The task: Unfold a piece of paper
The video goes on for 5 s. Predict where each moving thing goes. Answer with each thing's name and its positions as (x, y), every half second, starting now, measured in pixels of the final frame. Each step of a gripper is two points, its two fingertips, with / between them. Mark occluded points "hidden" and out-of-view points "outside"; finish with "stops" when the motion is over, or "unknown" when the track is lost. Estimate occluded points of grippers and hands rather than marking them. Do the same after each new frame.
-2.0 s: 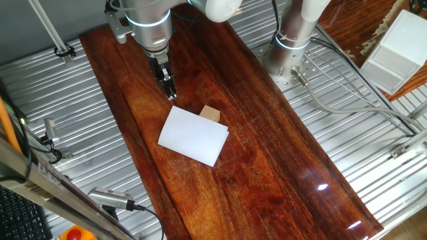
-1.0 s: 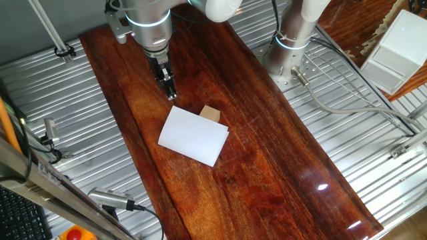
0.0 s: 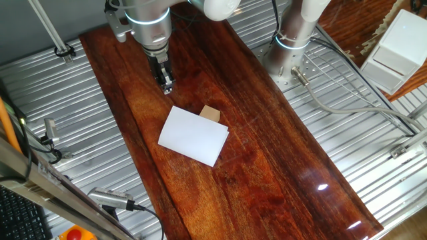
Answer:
white box lid: (403, 41) (404, 41) (404, 40) (404, 40) (404, 39) (404, 39) (405, 38) (406, 37) (406, 35) stops
gripper: (167, 93)/(162, 83) (165, 89)/(164, 88) (165, 88)/(165, 88) (165, 88)/(165, 88) (165, 88)/(165, 88) (164, 89)/(164, 89) (159, 96)/(159, 96) (159, 98)/(159, 98) (159, 98)/(159, 98) (167, 104)/(167, 104) (180, 104)/(180, 104)

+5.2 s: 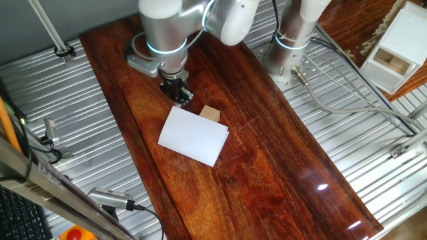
white paper sheet: (193, 136) (193, 136) (193, 136) (192, 138) (190, 140) (187, 143) (186, 146) (187, 145) (187, 145) stops
gripper: (179, 105)/(179, 105) (181, 104)/(181, 104) (187, 104)/(187, 104) (183, 116)/(183, 116) (173, 128)/(173, 128) (165, 144)/(165, 144) (159, 152)/(159, 152) stops

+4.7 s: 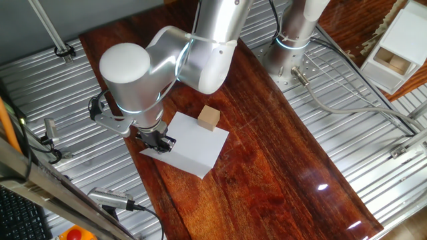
white paper sheet: (186, 146) (185, 150) (184, 154) (183, 155) (183, 156) (184, 157) (184, 157) stops
gripper: (161, 151)/(161, 151) (162, 153)/(162, 153) (161, 165)/(161, 165) (162, 167)/(162, 167) (162, 167)/(162, 167) (163, 169)/(163, 169) (163, 166)/(163, 166) (163, 167)/(163, 167) (164, 167)/(164, 167) (163, 166)/(163, 166) (158, 158)/(158, 158)

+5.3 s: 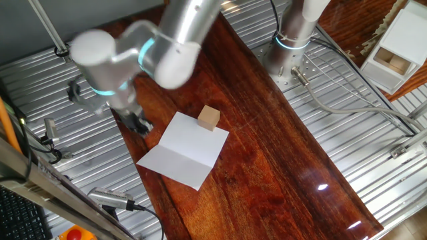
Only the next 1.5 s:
gripper: (144, 136)/(144, 136) (141, 128)/(141, 128) (138, 123)/(138, 123) (135, 111)/(135, 111)

